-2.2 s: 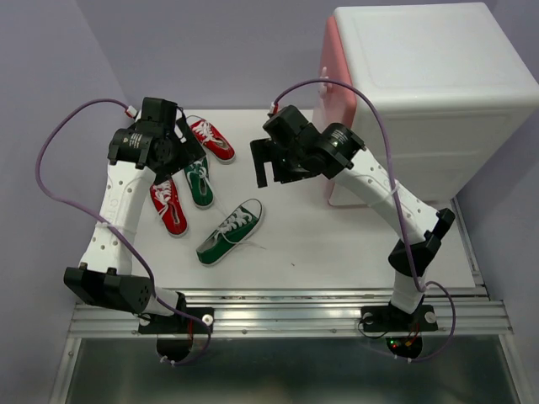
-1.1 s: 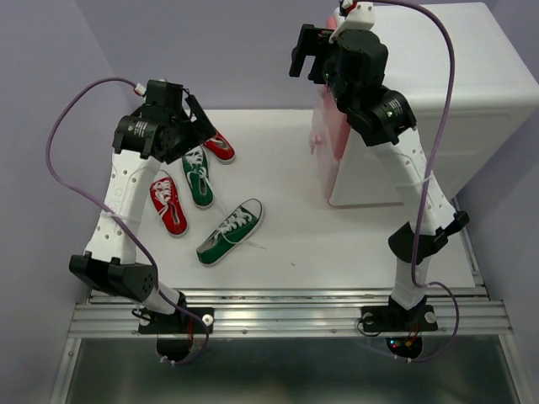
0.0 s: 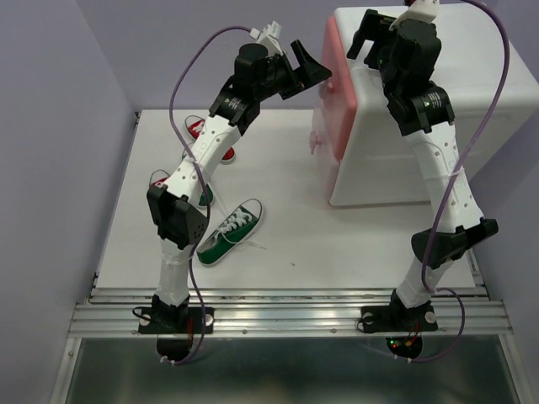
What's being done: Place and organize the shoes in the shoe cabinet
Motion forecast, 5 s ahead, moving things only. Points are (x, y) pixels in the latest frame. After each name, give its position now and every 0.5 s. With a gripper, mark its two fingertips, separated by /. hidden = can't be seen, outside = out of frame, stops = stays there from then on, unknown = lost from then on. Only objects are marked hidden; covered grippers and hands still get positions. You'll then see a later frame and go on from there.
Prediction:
pink-fronted upper drawer: (339, 88) (339, 88) (339, 88) (339, 88) (339, 88) (339, 88) (339, 88) (339, 88) (339, 88) (341, 91) (324, 91)
robot's left gripper: (308, 81)/(329, 70) (317, 76)/(336, 64) (320, 82)/(336, 70) (322, 80)/(333, 70) (319, 77)/(330, 71) (307, 83)/(308, 83) (300, 85)/(323, 99) (315, 75)/(327, 96) (330, 72)/(337, 95) (329, 77)/(333, 90) (298, 74)/(303, 86)
robot's right gripper: (357, 34)/(394, 43) (356, 38)/(394, 44) (357, 41)/(394, 46) (356, 43)/(393, 47) (357, 45)/(395, 49) (359, 48)/(397, 51) (360, 51)/(399, 53) (360, 52)/(399, 55) stops

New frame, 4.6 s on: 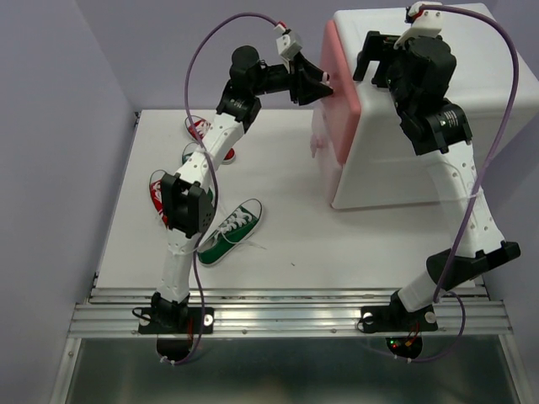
pink-fronted upper drawer: (341, 92) (322, 91) (310, 91) (303, 91) (303, 91) (303, 91) (303, 91) (303, 91) (303, 90) (300, 86) (298, 82)
robot's left gripper: (329, 77)/(333, 90) (286, 73)/(291, 84) (239, 81)/(246, 91) (217, 82)/(238, 94) (159, 97)/(186, 80) (170, 169)/(195, 149) (163, 196)/(189, 176) (135, 209)/(158, 184) (129, 206)/(148, 178) (135, 208)/(154, 181) (142, 210)/(161, 186)
robot's right gripper: (362, 56)/(401, 58) (363, 56)/(402, 58) (365, 58)/(404, 61) (365, 57)/(404, 60) (353, 47)/(393, 44) (224, 76)/(260, 48) (177, 163)/(203, 131) (194, 227)/(218, 201) (201, 234)/(231, 222) (206, 237)/(237, 235) (213, 222)/(241, 224)

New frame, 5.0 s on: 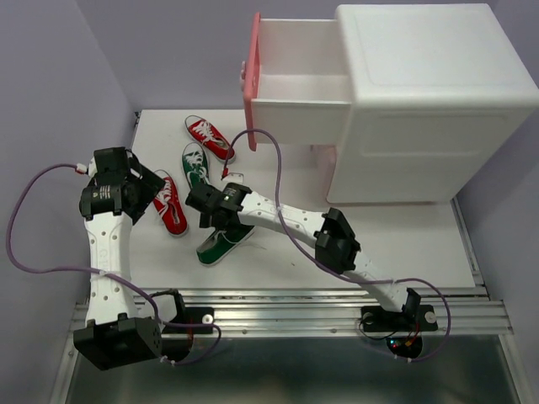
green sneaker: (230, 232) (219, 223) (209, 215) (200, 62) (255, 15) (279, 31) (293, 56) (303, 70) (303, 84) (302, 98) (299, 104)
pink-fronted upper drawer: (298, 82) (298, 82) (298, 82) (298, 82) (298, 82) (298, 82) (298, 82) (298, 91) (297, 93) (297, 96) (297, 100)
robot's left gripper: (142, 210)/(161, 186) (141, 207)/(160, 185) (141, 206)/(159, 184) (147, 193)/(163, 170) (153, 179)/(169, 157) (157, 183)/(173, 161) (158, 185)/(175, 165) (158, 188)/(176, 168) (169, 162)/(185, 142) (187, 133)/(203, 114) (218, 117)/(234, 101)
robot's right gripper: (213, 222)/(241, 224) (229, 228)/(233, 228) (211, 209)/(211, 209) (191, 57)/(193, 57) outside (313, 20)/(314, 19) (304, 66)/(305, 65) (312, 79)/(313, 77) (318, 85)/(321, 80) (310, 93)/(310, 92) (301, 100)/(301, 100)

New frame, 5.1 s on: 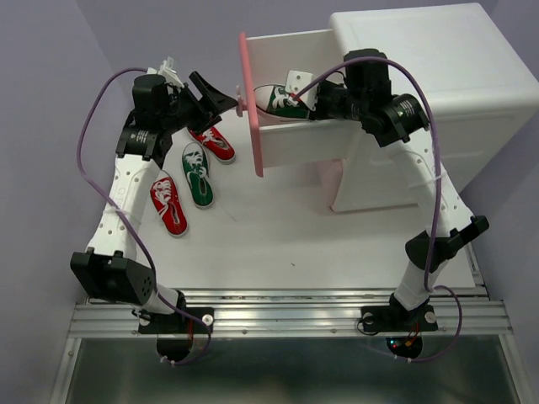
green sneaker: (299, 104) (308, 103) (309, 112) (308, 114) (304, 99) (306, 100) (310, 106) (312, 110) stops
pink-fronted upper drawer: (297, 101) (309, 99) (308, 111) stops
white shoe cabinet: (423, 107) (428, 108) (433, 111) stops
robot's left gripper: (221, 116)/(237, 101) (241, 110)/(256, 96) (246, 90)/(246, 90) (247, 91)/(247, 91) (247, 101)/(247, 101) (247, 100)/(247, 100) (249, 101)/(249, 101) (229, 111)/(247, 94) (159, 146)/(180, 122) (164, 177)/(187, 157) (178, 171)/(199, 155)
robot's right gripper: (302, 100)/(302, 99) (312, 100)/(312, 99) (316, 104)/(316, 103) (315, 107)/(315, 106) (309, 88)/(310, 87) (307, 81)/(308, 78) (292, 83)/(302, 43) (279, 46)/(309, 9) (224, 67)/(237, 20) (172, 216)/(182, 181) (225, 245)/(240, 214)

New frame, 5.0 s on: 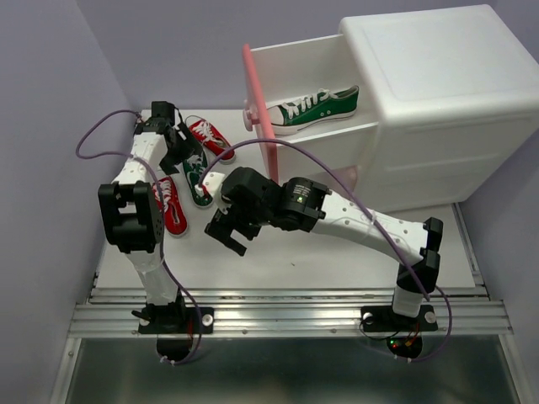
green sneaker: (198, 175) (196, 171) (194, 168) (206, 171) (204, 181) (205, 182) (206, 182) (204, 183) (208, 177) (207, 135) (194, 87)
robot's left gripper: (178, 171)/(199, 155) (191, 174)/(202, 169) (193, 164)/(194, 164) (192, 153)/(193, 153) (196, 179)/(197, 178) (197, 177)/(198, 176) (198, 175)/(198, 174) (196, 176)/(197, 175) (189, 173)/(205, 142) (175, 153)/(179, 118) (172, 139)/(175, 103)
robot's right gripper: (225, 245)/(240, 213) (236, 223)/(259, 195) (233, 208)/(259, 179) (196, 183)/(221, 151) (198, 175)/(224, 151) (191, 182)/(213, 153) (192, 202)/(209, 173) (201, 185)/(202, 182) (207, 173)/(208, 172) (199, 147)/(199, 146) (200, 88)/(201, 87)

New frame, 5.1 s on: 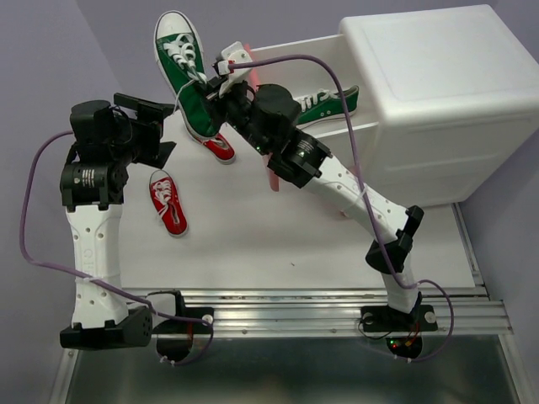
green sneaker: (189, 77) (271, 26) (298, 53) (307, 82) (310, 94) (309, 99) (305, 116) (303, 122) (303, 122) (303, 122) (306, 112)
pink-fronted upper drawer: (308, 112) (308, 112) (308, 112) (309, 113) (314, 116) (316, 119) (316, 121) (317, 121) (317, 121) (317, 121) (320, 116)
robot's left gripper: (174, 141)/(177, 105) (183, 141)/(190, 108) (231, 135)/(246, 108) (242, 126)/(255, 102) (248, 116)/(250, 112) (254, 115)/(255, 114) (252, 113)/(253, 111) (250, 117)/(251, 115) (245, 126)/(251, 118) (249, 150)/(261, 132) (264, 137)/(269, 130)
robot's right gripper: (196, 81)/(197, 81) (295, 12)/(296, 11) (322, 46)/(323, 45) (312, 93)/(312, 92) (319, 99)/(320, 98) (321, 106)/(322, 104) (317, 104)/(343, 67) (275, 80)/(298, 69) (280, 100)/(302, 93) (289, 97)/(289, 97) (300, 87)/(300, 87)

